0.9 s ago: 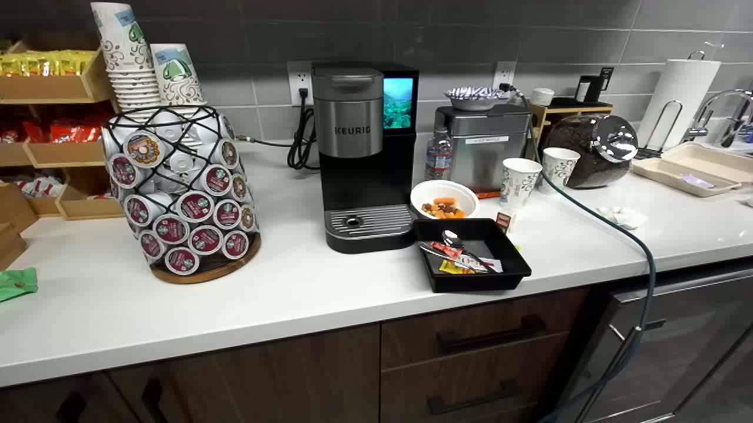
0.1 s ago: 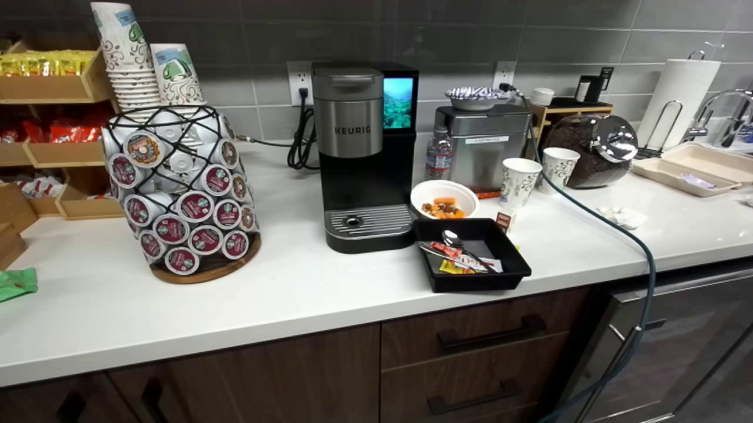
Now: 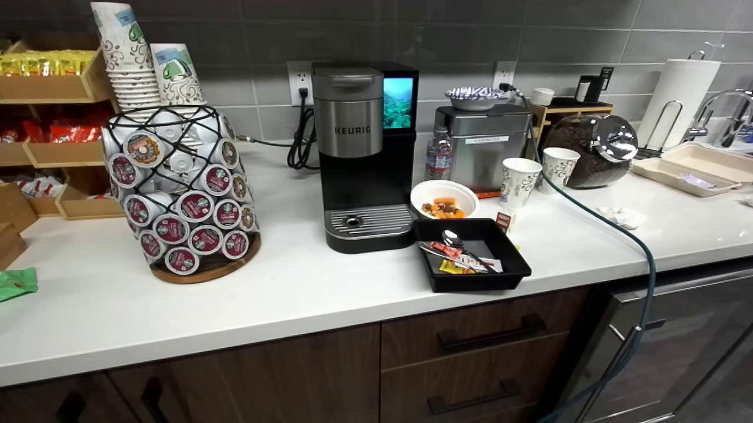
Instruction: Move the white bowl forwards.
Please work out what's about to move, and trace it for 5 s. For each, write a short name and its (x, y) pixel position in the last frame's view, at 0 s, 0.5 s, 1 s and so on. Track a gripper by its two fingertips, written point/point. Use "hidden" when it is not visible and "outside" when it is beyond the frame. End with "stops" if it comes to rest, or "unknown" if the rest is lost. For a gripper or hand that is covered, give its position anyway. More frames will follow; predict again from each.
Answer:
gripper: outside outside (678, 125)/(656, 120) (580, 182)/(551, 181) (552, 178)/(521, 174) (510, 187)/(480, 187) (481, 194)/(450, 191) (472, 198)/(446, 194) (467, 199)/(458, 197) stops

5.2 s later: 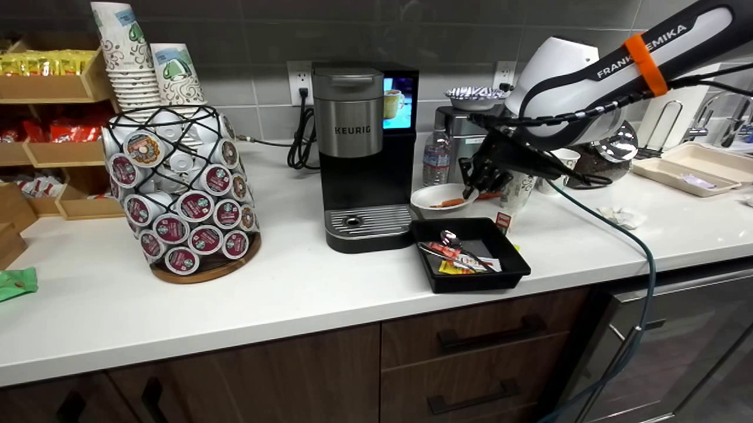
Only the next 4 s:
white bowl with food: (444, 201) (450, 185) (485, 180) (541, 163) (597, 183) (587, 200) (583, 215) (574, 225) (565, 227)
gripper: (468, 197)/(466, 196) (476, 183)/(473, 183) (512, 177)/(509, 176) (568, 174)/(566, 172) (630, 192)/(627, 190) (617, 219)/(614, 217) (620, 222)/(617, 220) (610, 234)/(602, 231) (618, 222)/(585, 206)

